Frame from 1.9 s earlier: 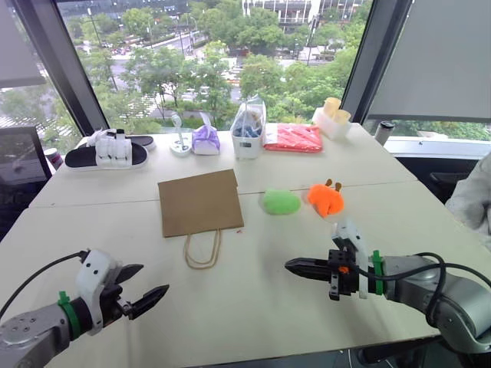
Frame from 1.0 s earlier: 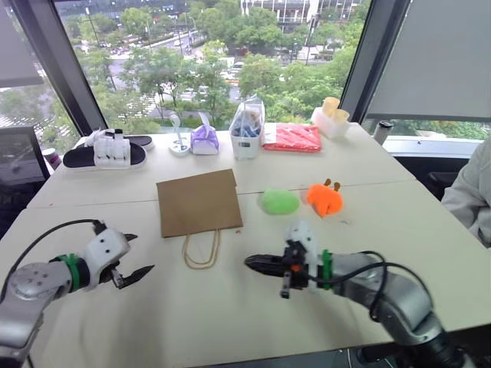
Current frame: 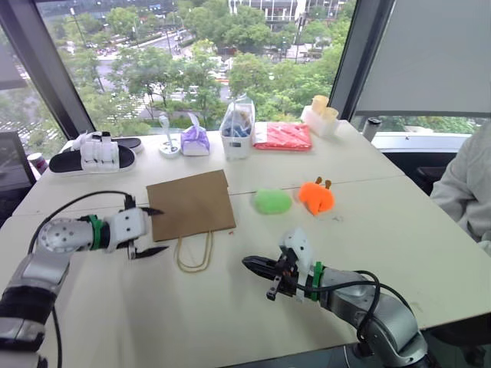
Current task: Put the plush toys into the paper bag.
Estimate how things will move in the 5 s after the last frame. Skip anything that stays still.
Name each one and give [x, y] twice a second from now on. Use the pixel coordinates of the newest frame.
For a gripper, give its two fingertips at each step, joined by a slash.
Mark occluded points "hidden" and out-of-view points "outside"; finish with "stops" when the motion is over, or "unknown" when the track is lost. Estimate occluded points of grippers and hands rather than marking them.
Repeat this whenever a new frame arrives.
brown paper bag: [191, 205] [196, 204] [201, 203] [214, 199] [220, 211] [213, 222] [205, 229] [186, 248] [185, 255] [183, 253] [183, 250]
left gripper: [164, 212]/[170, 247] [180, 216]/[184, 237] [196, 219]/[198, 226] [219, 201]/[219, 203] [224, 202]/[225, 204] [223, 187]/[223, 189] [224, 182]/[225, 184] [229, 195]/[230, 198] [218, 223]/[219, 225] [222, 221]/[222, 223] [220, 212]/[221, 214]
right gripper: [242, 260]/[242, 262] [243, 258]/[243, 260] [244, 255]/[244, 258] [240, 235]/[239, 237] [235, 226]/[234, 228] [226, 233]/[225, 235] [220, 238]/[219, 240] [212, 232]/[211, 235] [222, 241]/[222, 243] [210, 243]/[210, 246] [197, 242]/[197, 244]

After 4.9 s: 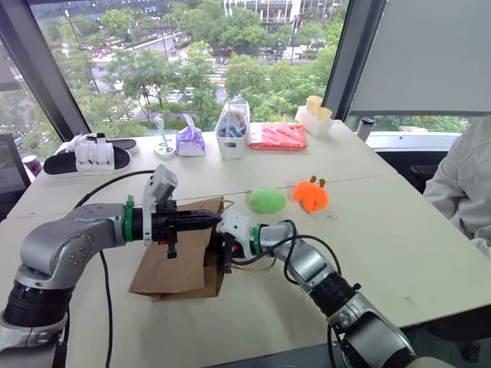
brown paper bag: [183, 251] [186, 245] [190, 236] [189, 235] [188, 236] [187, 235] [186, 235] [187, 235] [186, 232] [193, 232] [197, 232]
green plush toy: [267, 201] [267, 201] [267, 201] [267, 201] [268, 201] [267, 200] [267, 199] [268, 193] [247, 205] [226, 229] [216, 232]
left gripper: [221, 217]/[222, 219] [216, 192]/[216, 194] [238, 197]/[238, 199] [232, 197]/[232, 199] [220, 198]/[221, 200] [219, 197]/[219, 199] [219, 196]/[220, 198] [221, 192]/[222, 194] [225, 189]/[225, 192] [228, 189]/[228, 191] [238, 192]/[239, 193]
right gripper: [198, 240]/[198, 242] [196, 250]/[196, 252] [193, 247]/[192, 249] [206, 234]/[205, 237] [264, 200]/[254, 206] [288, 186]/[268, 202] [276, 192]/[262, 205] [274, 192]/[270, 201] [252, 206]/[253, 216] [229, 229]/[235, 238] [212, 228]/[218, 238]

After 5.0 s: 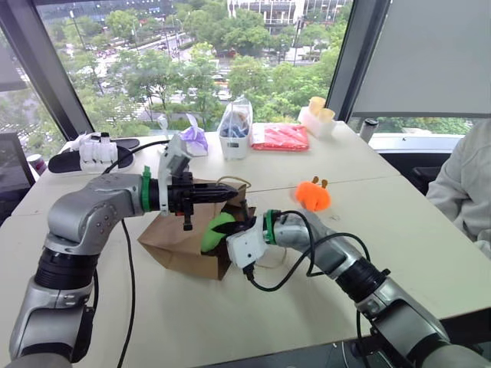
orange plush toy: [313, 195] [311, 195] [310, 195] [298, 200] [269, 212] [241, 224] [224, 223] [220, 218] [226, 218] stops
left gripper: [238, 192]/[239, 193] [238, 191]/[239, 193] [238, 190]/[239, 192] [239, 189]/[239, 191] [241, 187]/[241, 189] [242, 185]/[243, 187] [240, 176]/[240, 178] [231, 162]/[231, 165] [229, 164]/[229, 166] stops
right gripper: [212, 228]/[218, 238] [255, 210]/[250, 219] [299, 191]/[282, 201] [302, 193]/[289, 202] [276, 207]/[267, 217] [249, 221]/[244, 231] [228, 219]/[225, 228] [215, 203]/[217, 231] [240, 178]/[230, 212] [284, 206]/[268, 228] [289, 220]/[277, 233]

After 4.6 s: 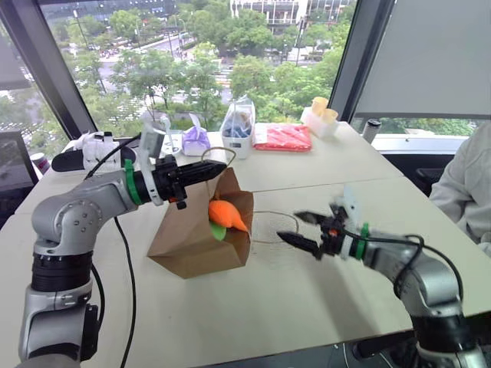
brown paper bag: [203, 228] [202, 228] [201, 228] [206, 225] [250, 213] [247, 216] [246, 217] [249, 218] [250, 218] [252, 220] [256, 221]
green plush toy: [212, 227] [211, 227] [211, 227] [214, 225] [259, 215] [254, 218] [252, 220] [254, 220] [254, 220] hidden hidden
orange plush toy: [225, 215] [224, 215] [224, 216] [226, 213] [247, 208] [238, 214] [236, 216] [238, 217] [237, 217] hidden hidden
left gripper: [226, 164]/[226, 166] [226, 163]/[226, 166] [226, 163]/[226, 165] [228, 162]/[228, 164] [231, 156]/[231, 158] [228, 156]/[239, 163] [208, 175]/[222, 185] [183, 199]/[199, 209] [191, 215]/[208, 228] [211, 220]/[229, 236] [234, 229]/[243, 239]
right gripper: [294, 214]/[277, 233] [288, 221]/[277, 233] [281, 228]/[277, 234] [283, 214]/[283, 215] [311, 153]/[309, 155] [305, 165]/[304, 168] [286, 196]/[285, 198] [265, 226]/[264, 229] [252, 233]/[251, 235] [245, 230]/[244, 233] [240, 228]/[239, 230]

